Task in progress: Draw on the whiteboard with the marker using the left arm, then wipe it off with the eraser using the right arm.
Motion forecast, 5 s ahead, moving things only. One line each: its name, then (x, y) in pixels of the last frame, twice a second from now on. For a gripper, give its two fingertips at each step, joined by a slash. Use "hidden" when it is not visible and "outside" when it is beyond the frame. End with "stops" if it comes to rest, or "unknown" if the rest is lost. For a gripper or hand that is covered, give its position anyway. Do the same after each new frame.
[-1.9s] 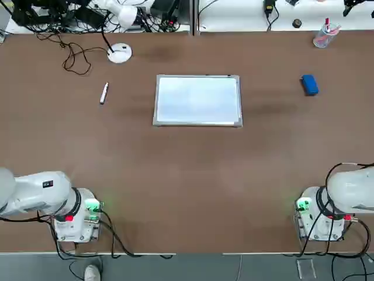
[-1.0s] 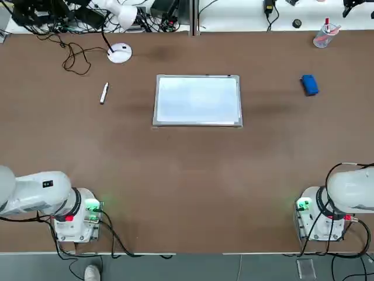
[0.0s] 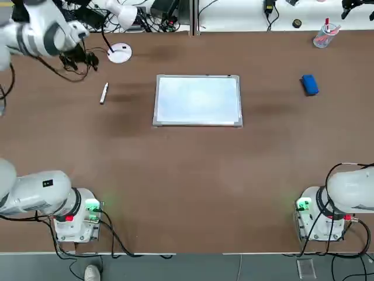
white marker: (104, 94) (104, 94) (104, 94) (104, 94) (104, 94) (104, 94) (105, 94) (105, 94) (106, 89) (107, 81) (127, 71)
left gripper: (77, 70)/(96, 69) (84, 79)/(101, 78) (91, 88)/(105, 87) (97, 95)/(109, 94) (99, 95)/(109, 95) (101, 95)/(108, 95) (103, 95)/(108, 95) (103, 95)/(108, 95) (104, 90)/(108, 91) (105, 82)/(110, 83) (125, 73)/(130, 72)

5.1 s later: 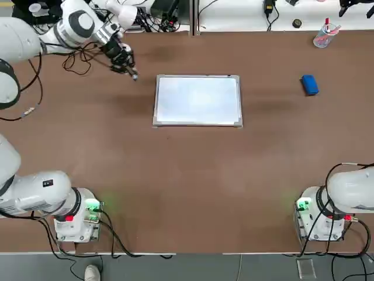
white marker: (131, 68) (162, 65) (187, 70) (201, 78) (205, 85) (207, 89) (208, 93) (207, 94) (206, 95) (204, 94) (202, 92)
left gripper: (130, 71)/(135, 70) (162, 68)/(165, 64) (186, 73)/(189, 68) (199, 80)/(201, 76) (204, 86)/(206, 82) (206, 91)/(208, 87) (206, 94)/(209, 91) (206, 96)/(208, 92) (205, 97)/(207, 93) (203, 96)/(205, 92) (201, 94)/(203, 90)

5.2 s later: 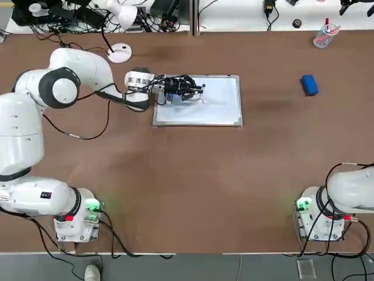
white marker: (201, 91) (200, 92) (198, 94) (196, 93) (195, 91) (193, 84) (188, 74) (172, 67) (146, 62) (123, 65) (110, 73)
left gripper: (200, 93)/(202, 90) (198, 94)/(201, 90) (197, 95)/(199, 91) (195, 95)/(198, 91) (193, 92)/(196, 88) (191, 86)/(194, 82) (187, 76)/(189, 72) (171, 69)/(175, 65) (144, 65)/(149, 63) (120, 67)/(125, 67) (108, 74)/(113, 75)
right gripper: (341, 15)/(369, 16) (341, 15)/(369, 16) (341, 15)/(369, 16) (341, 14)/(369, 16) (341, 14)/(369, 15) (341, 15)/(368, 16) (342, 17)/(369, 17) (341, 22)/(366, 20) (331, 31)/(354, 29) (319, 48)/(339, 46) (314, 60)/(332, 58)

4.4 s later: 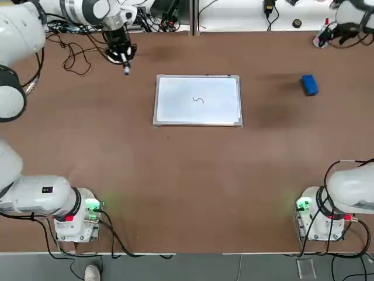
white marker: (125, 63) (113, 71) (100, 79) (103, 84) (106, 90) (109, 94) stops
left gripper: (123, 66)/(128, 65) (110, 73)/(115, 73) (98, 80)/(103, 81) (101, 86)/(106, 87) (103, 91)/(109, 92) (106, 96)/(111, 96) (105, 97)/(112, 97) (103, 97)/(113, 97) (99, 87)/(114, 87) (88, 73)/(107, 72) (68, 52)/(90, 51)
right gripper: (320, 46)/(340, 43) (315, 57)/(334, 55) (309, 69)/(327, 67) (309, 72)/(327, 70) (310, 75)/(327, 74) (309, 78)/(326, 76) (308, 78)/(324, 76) (306, 79)/(322, 77) (305, 80)/(320, 78) stops

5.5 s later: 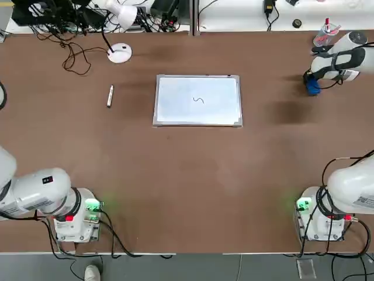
blue eraser: (312, 85) (303, 80) (293, 75) (274, 69) (248, 69) (228, 73) (215, 80) (213, 89) (212, 96) (210, 98) (207, 99)
left gripper: (49, 31)/(72, 30) outside outside outside outside (33, 27)/(59, 25) (36, 33)/(62, 34) stops
right gripper: (305, 83)/(317, 80) (296, 77)/(308, 75) (287, 71)/(299, 70) (268, 65)/(281, 65) (243, 64)/(255, 66) (222, 68)/(235, 70) (210, 75)/(222, 77) (207, 84)/(220, 85) (206, 91)/(218, 92) (204, 93)/(216, 94) (202, 94)/(214, 95)

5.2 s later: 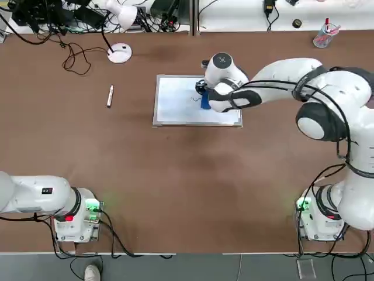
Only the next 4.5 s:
blue eraser: (206, 100) (197, 100) (188, 102) (187, 101) (193, 95) (204, 88) (215, 89) (215, 91) (215, 95) (214, 97)
right gripper: (201, 94)/(213, 96) (192, 95)/(203, 97) (183, 97)/(195, 99) (182, 96)/(194, 98) (189, 89)/(200, 91) (199, 83)/(211, 84) (209, 85)/(221, 85) (210, 87)/(221, 87) (209, 91)/(221, 91) (209, 93)/(220, 93)

